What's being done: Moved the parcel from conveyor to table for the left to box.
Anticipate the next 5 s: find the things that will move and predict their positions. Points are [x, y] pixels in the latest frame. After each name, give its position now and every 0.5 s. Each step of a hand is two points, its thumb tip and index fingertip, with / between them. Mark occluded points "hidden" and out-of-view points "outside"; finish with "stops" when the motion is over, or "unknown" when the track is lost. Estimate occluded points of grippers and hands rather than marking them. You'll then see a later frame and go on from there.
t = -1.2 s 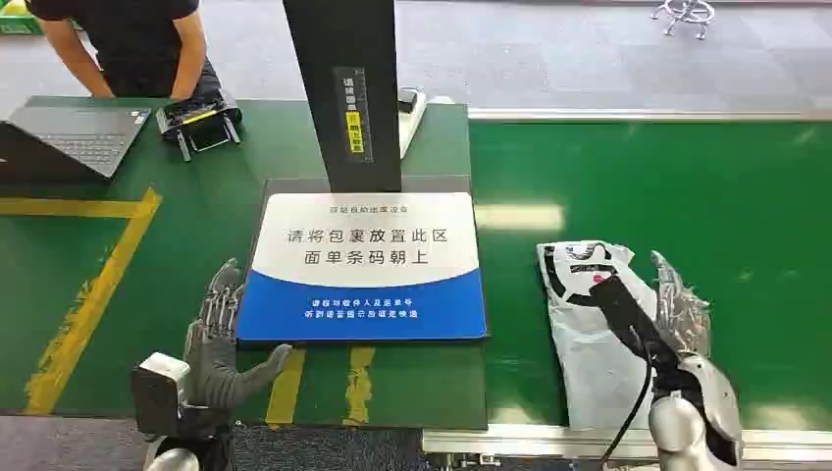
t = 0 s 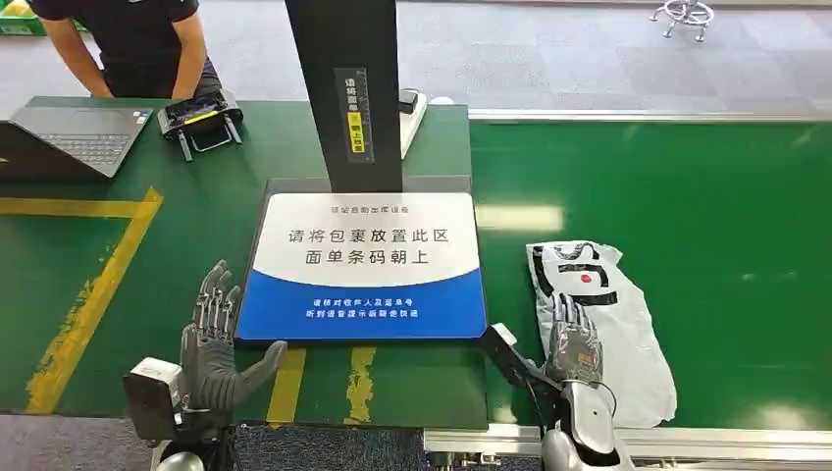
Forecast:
white plastic SF parcel bag: [602, 334] [595, 332] [590, 332] [585, 332] [579, 328] [573, 322] [587, 307] [625, 286] [621, 262] [538, 258] [427, 271]
left robot hand: [282, 344]/[222, 263] [284, 344]/[228, 261] [289, 342]/[234, 259] [290, 341]/[235, 257] [290, 341]/[235, 257] [290, 341]/[234, 259] [292, 345]/[237, 262] [305, 347]/[255, 258] [306, 350]/[257, 260] [303, 354]/[256, 263] [316, 354]/[271, 258]
right robot hand: [511, 354]/[556, 294] [552, 330]/[599, 286] [562, 332]/[609, 299] [559, 332]/[606, 301] [557, 330]/[593, 306] [556, 328]/[578, 311] [575, 322]/[595, 301] [619, 312]/[640, 286] [627, 291]/[643, 258] [557, 283]/[564, 242] [454, 291]/[449, 250]

